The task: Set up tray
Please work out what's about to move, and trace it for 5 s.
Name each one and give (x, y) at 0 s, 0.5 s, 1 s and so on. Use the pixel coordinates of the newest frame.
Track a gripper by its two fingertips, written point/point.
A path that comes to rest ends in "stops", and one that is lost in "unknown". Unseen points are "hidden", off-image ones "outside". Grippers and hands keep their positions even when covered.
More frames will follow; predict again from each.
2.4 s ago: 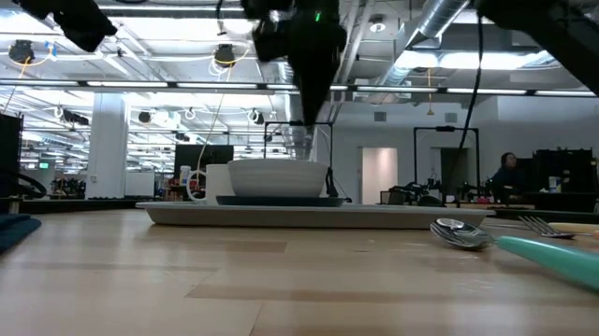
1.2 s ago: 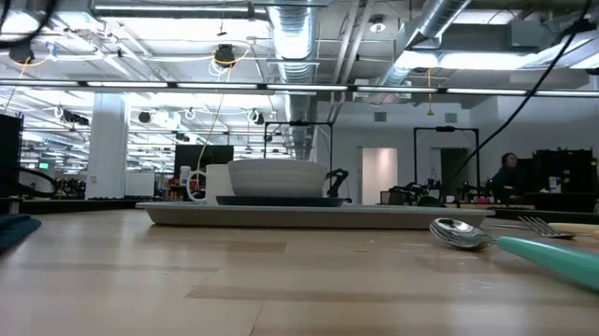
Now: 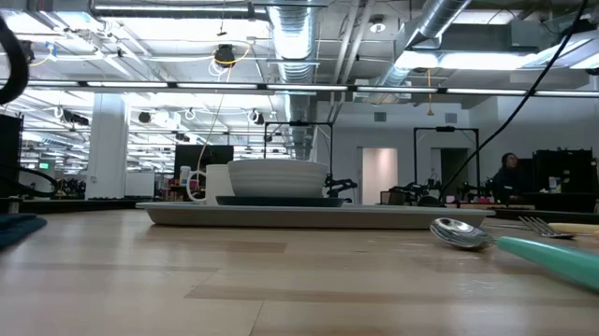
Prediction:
dark blue cloth napkin: (15, 229) (15, 229) (16, 228) (62, 205) (174, 149) (285, 93) (376, 79) (397, 99) (384, 128) (381, 147) (366, 160)
robot's left gripper: outside outside outside outside outside outside (355, 0)/(355, 0) (366, 45)/(366, 45) (366, 120)/(366, 120) (379, 137)/(379, 137) (353, 116)/(353, 116)

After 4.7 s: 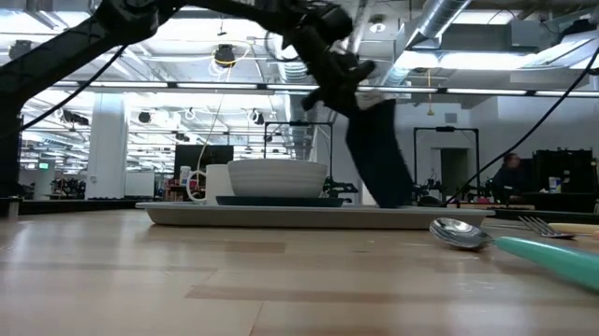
dark blue cloth napkin: (379, 154) (368, 168) (393, 195) (395, 198) (396, 198) (396, 198) (393, 200) (390, 202) (388, 205) stops
robot's left gripper: (358, 117)/(358, 117) (365, 141)/(365, 141) (389, 192)/(390, 192) (385, 199)/(388, 198) (384, 200)/(386, 198) (384, 197)/(387, 195) (374, 201)/(377, 200) (375, 201)/(381, 198) (374, 165)/(389, 144) (382, 19)/outside outside
robot's right gripper: outside outside outside outside outside outside outside outside outside outside (483, 5)/(489, 12)

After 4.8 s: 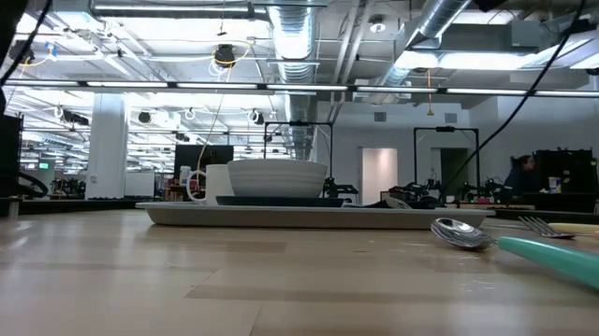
robot's right gripper: (478, 5)/(482, 12) (482, 12)/(490, 23) (421, 35)/(435, 48) (361, 24)/(377, 43) (464, 132)/(484, 136) outside outside (590, 196)/outside (572, 236)/outside (581, 255)/outside (586, 253)/(595, 252)

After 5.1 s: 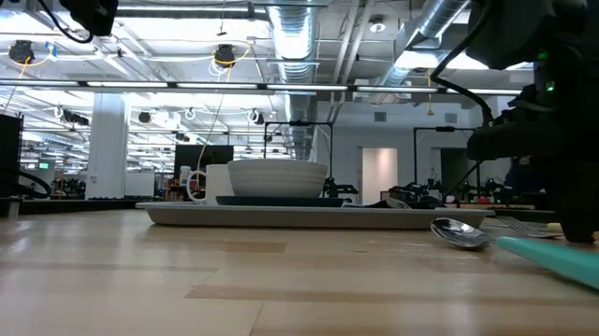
fork with peach handle: (563, 232) (559, 203) (447, 150) (389, 190) (393, 201) (398, 201) (398, 201) (399, 203) (401, 206) stops
robot's right gripper: (590, 253)/(593, 253) (570, 210)/(571, 210) (415, 156)/(415, 156) (374, 184)/(374, 184) (378, 199)/(378, 199) (384, 197)/(384, 197) (384, 197)/(384, 197) (378, 197)/(388, 197) (395, 169)/(406, 169) (445, 125)/(455, 131) (483, 167)/(502, 175)

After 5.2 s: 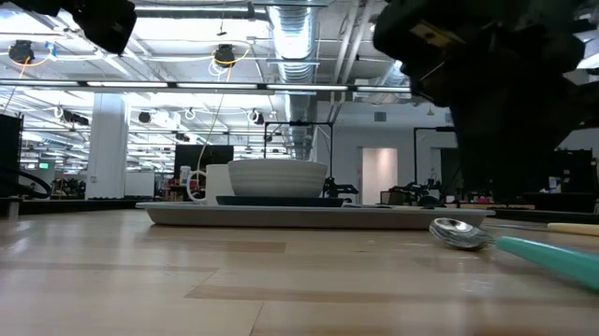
spoon with teal handle: (524, 251) (524, 251) (524, 251) (524, 251) (524, 251) (524, 251) (524, 251) (526, 250) (532, 247) (533, 243) (533, 236)
robot's right gripper: (478, 190)/(500, 199) (490, 209)/(512, 215) (492, 208)/(514, 215) (467, 205)/(511, 218) (451, 204)/(492, 216) (476, 255)/(520, 262) (478, 252)/(521, 258) (490, 256)/(528, 259) (507, 258)/(526, 259) (516, 258)/(517, 258) (513, 250)/(515, 250)

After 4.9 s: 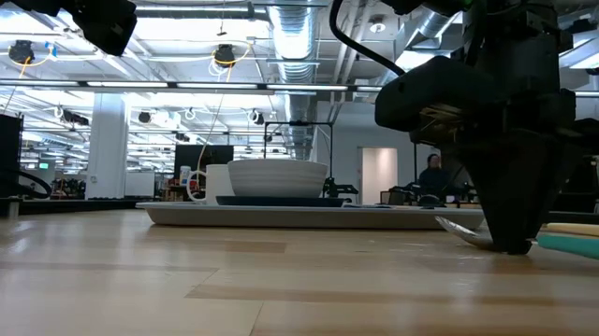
spoon with teal handle: (533, 241) (533, 215) (528, 179) (478, 142) (396, 133) (368, 153) (367, 191) (375, 201) (376, 205) stops
robot's right gripper: (514, 254)/(515, 254) (499, 227)/(499, 227) (472, 182)/(472, 182) (406, 155)/(406, 155) (363, 137)/(363, 137) (344, 148)/(344, 148) (355, 180)/(355, 180) (365, 199)/(365, 199) (364, 205)/(364, 205) stops

